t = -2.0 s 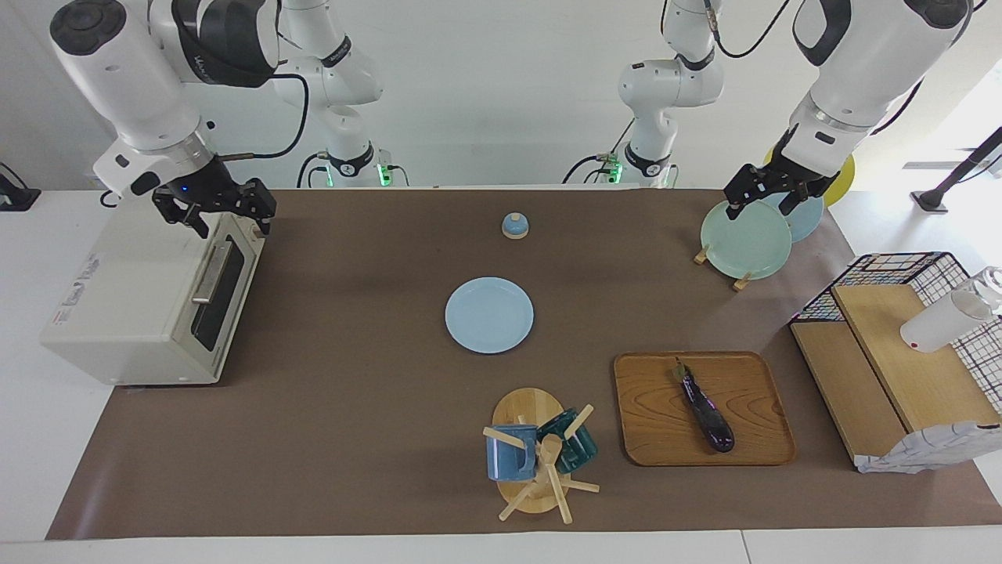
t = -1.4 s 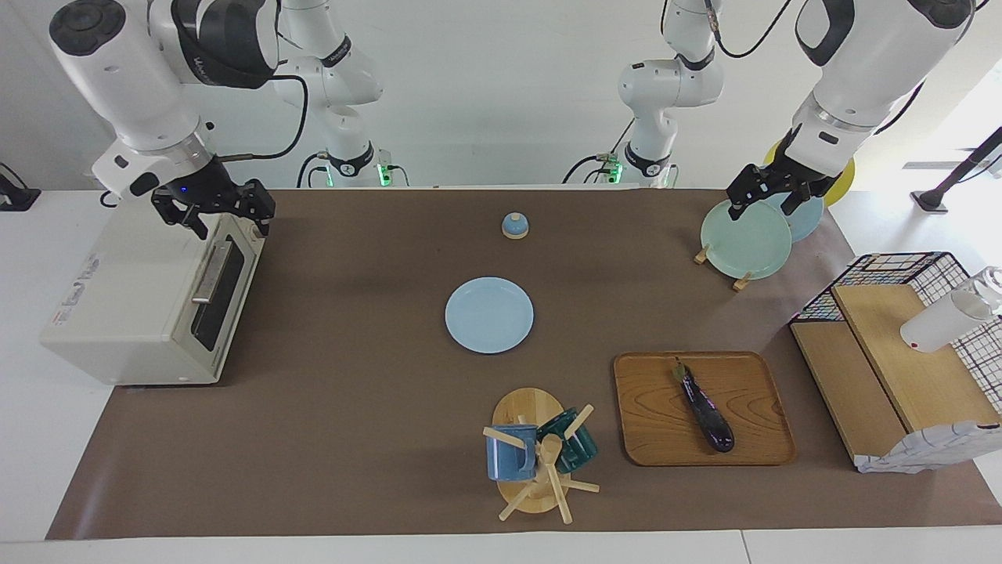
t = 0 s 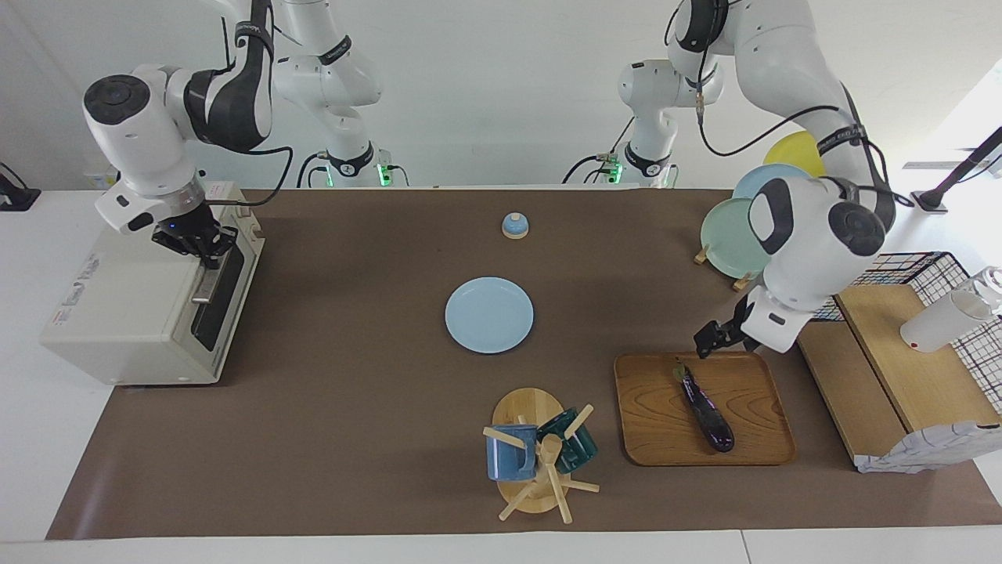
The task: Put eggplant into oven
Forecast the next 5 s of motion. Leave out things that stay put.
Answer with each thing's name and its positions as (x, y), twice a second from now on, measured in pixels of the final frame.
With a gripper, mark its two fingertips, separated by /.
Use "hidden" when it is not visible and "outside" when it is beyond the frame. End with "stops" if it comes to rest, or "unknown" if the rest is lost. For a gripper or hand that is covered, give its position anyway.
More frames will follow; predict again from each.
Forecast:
purple eggplant: (706, 410) (706, 410) (706, 410) (706, 410) (708, 400) (630, 318) (533, 292) (502, 295) (493, 304) stops
oven door with glass window: (222, 296) (222, 296) (230, 301) (257, 315) (264, 316) stops
robot's left gripper: (699, 371)/(742, 364) (699, 419)/(742, 412) (697, 422)/(736, 416) (699, 424)/(727, 420) (702, 414)/(721, 410) (637, 337)/(658, 333) (527, 308)/(547, 307) (482, 305)/(501, 306) (481, 315)/(505, 315) (517, 316)/(558, 313) (637, 313)/(681, 306)
robot's right gripper: (210, 264)/(211, 264) (213, 266)/(213, 266) (243, 272)/(243, 272) (296, 304)/(297, 304) (309, 314)/(310, 314) (317, 319)/(317, 319) (333, 318)/(334, 318) (320, 312)/(335, 312) (309, 305)/(355, 305) (336, 302)/(381, 300) (456, 284)/(502, 280)

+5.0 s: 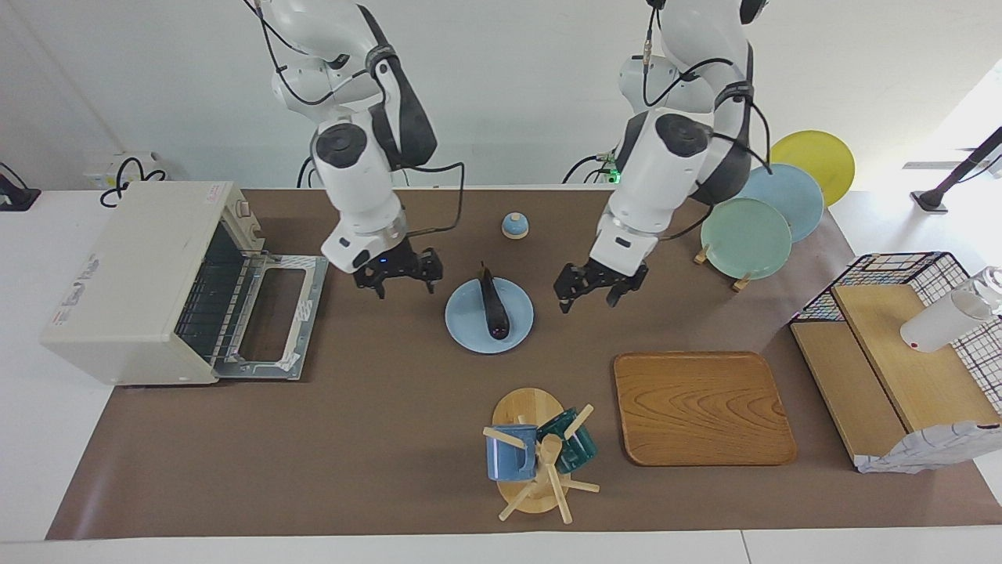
purple eggplant: (493, 306) (493, 306) (493, 306) (491, 303) (455, 309) (368, 317) (268, 308) (216, 303) stops
light blue plate: (488, 315) (488, 315) (488, 315) (487, 312) (459, 313) (378, 315) (280, 305) (230, 300) stops
robot's left gripper: (623, 312)/(666, 305) (723, 294)/(772, 289) (726, 246)/(777, 244) (725, 222)/(775, 220) (722, 217)/(773, 217) (727, 210)/(779, 210) stops
robot's right gripper: (444, 285)/(490, 281) (528, 307)/(566, 305) (524, 314)/(547, 312) (528, 310)/(530, 310) (511, 309)/(512, 309) (424, 313)/(425, 313) (324, 291)/(325, 291) (266, 292)/(267, 292) (270, 293)/(273, 293) (272, 296)/(288, 295) (322, 317)/(323, 317)

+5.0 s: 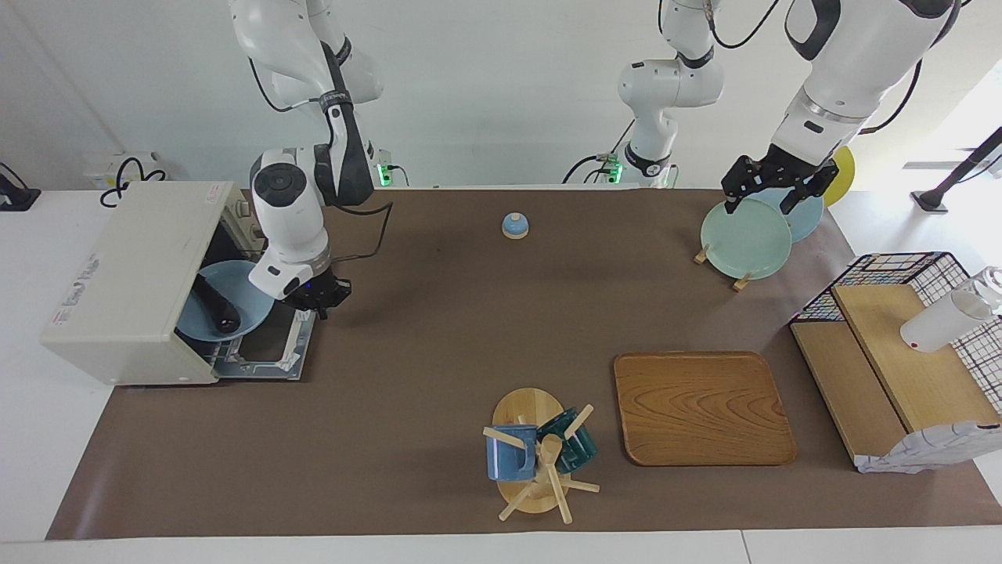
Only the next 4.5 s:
purple eggplant: (215, 304) (215, 304) (215, 304) (201, 304) (184, 307) hidden hidden hidden hidden hidden
light blue plate: (225, 301) (225, 301) (224, 301) (211, 298) (190, 302) (182, 301) stops
oven door with glass window: (272, 316) (272, 316) (272, 316) (258, 313) (229, 300) stops
robot's right gripper: (322, 318)/(323, 318) (325, 322)/(325, 322) (319, 321)/(319, 320) (309, 309)/(309, 309) (239, 282)/(240, 282) (218, 264)/(224, 263) (211, 237)/(241, 232) (205, 225)/(261, 219) stops

